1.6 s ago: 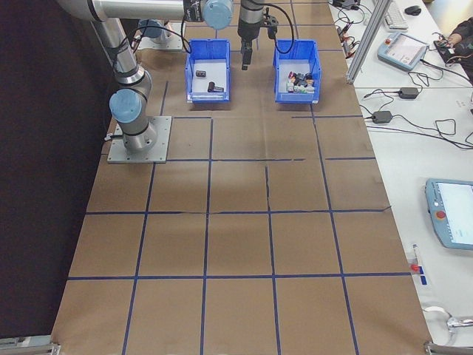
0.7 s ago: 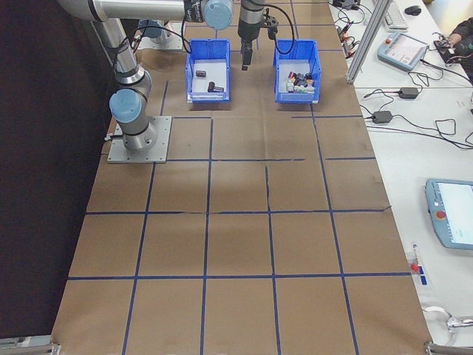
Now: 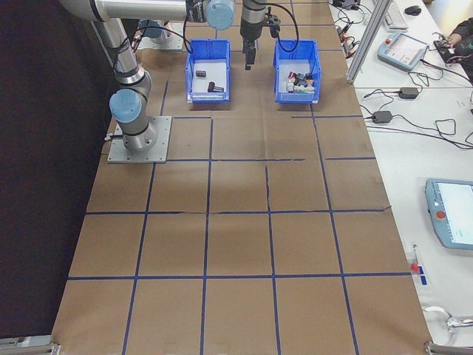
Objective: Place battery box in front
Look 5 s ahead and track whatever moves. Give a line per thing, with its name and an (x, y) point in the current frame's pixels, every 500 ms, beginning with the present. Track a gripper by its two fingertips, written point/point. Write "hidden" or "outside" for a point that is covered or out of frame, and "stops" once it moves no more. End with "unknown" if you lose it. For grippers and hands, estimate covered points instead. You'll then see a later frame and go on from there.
blue bin with colorful push buttons: (297, 72) (297, 72) (297, 72) (297, 72) (297, 72) (297, 72) (297, 72) (297, 72) (300, 75) (307, 82) (313, 89)
robot's left gripper: outside outside outside outside outside (204, 10)/(219, 14) (188, 24)/(205, 28) (187, 34)/(204, 36) (187, 44)/(204, 47) (184, 50)/(202, 53) (182, 57)/(198, 59)
robot's right gripper: (246, 54)/(248, 70) (255, 56)/(264, 71) (272, 47)/(288, 58) (276, 39)/(294, 46) (270, 40)/(289, 44) (267, 49)/(285, 50) (267, 58)/(284, 59) (277, 62)/(279, 62) (282, 60)/(282, 60) (292, 61)/(292, 61) (292, 75)/(292, 75)

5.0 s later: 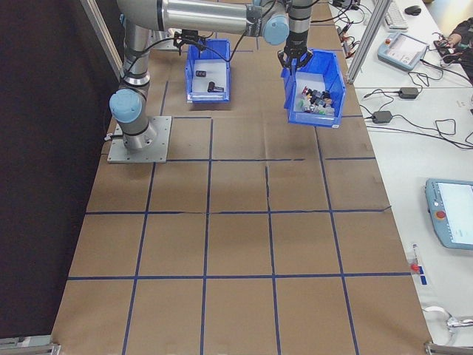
blue bin with black batteries: (208, 72) (211, 71) (214, 70) (232, 61) (256, 50) (274, 47) (284, 57) (293, 66) (296, 70) stops
blue bin with colorful push buttons: (313, 89) (297, 102) (280, 114) (273, 118) (270, 119) (269, 119) (268, 119) (267, 120) (266, 120) (264, 120) (248, 118)
robot's left gripper: (182, 57)/(198, 59) (188, 64)/(189, 64) (195, 63)/(195, 63) (211, 53)/(211, 53) (234, 40)/(234, 40) (263, 40)/(263, 40) (280, 52)/(280, 52) (277, 63)/(277, 63) (274, 65)/(275, 65) (266, 61)/(284, 61) (267, 57)/(284, 56)
robot's right gripper: (292, 75)/(292, 75) (273, 100)/(273, 100) (253, 108)/(253, 108) (245, 108)/(245, 108) (244, 108)/(244, 108) (243, 108)/(243, 108) (243, 108)/(243, 108) (243, 107)/(243, 107) (243, 107)/(243, 107) (242, 107)/(242, 107) (228, 105)/(228, 105)

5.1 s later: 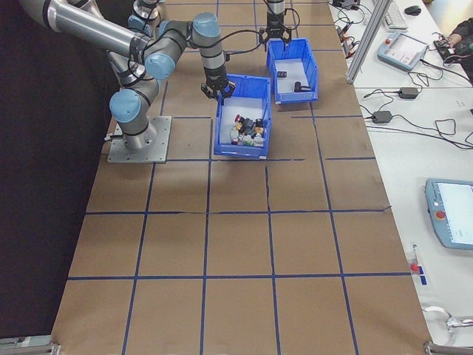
blue bin with colorful push buttons: (243, 118) (236, 112) (228, 106) (225, 98) (227, 88) (228, 82) stops
robot's left gripper: (267, 52)/(284, 52) (264, 20)/(279, 25) outside/(259, 3) outside outside outside outside stops
robot's right gripper: (222, 105)/(222, 105) (209, 101)/(209, 101) (207, 93)/(207, 93) (206, 87)/(206, 87) (209, 78)/(209, 78) (211, 71)/(211, 71) (206, 70)/(216, 68) (202, 70)/(219, 67) (206, 67)/(225, 65) (225, 66)/(241, 70) (243, 57)/(255, 67)

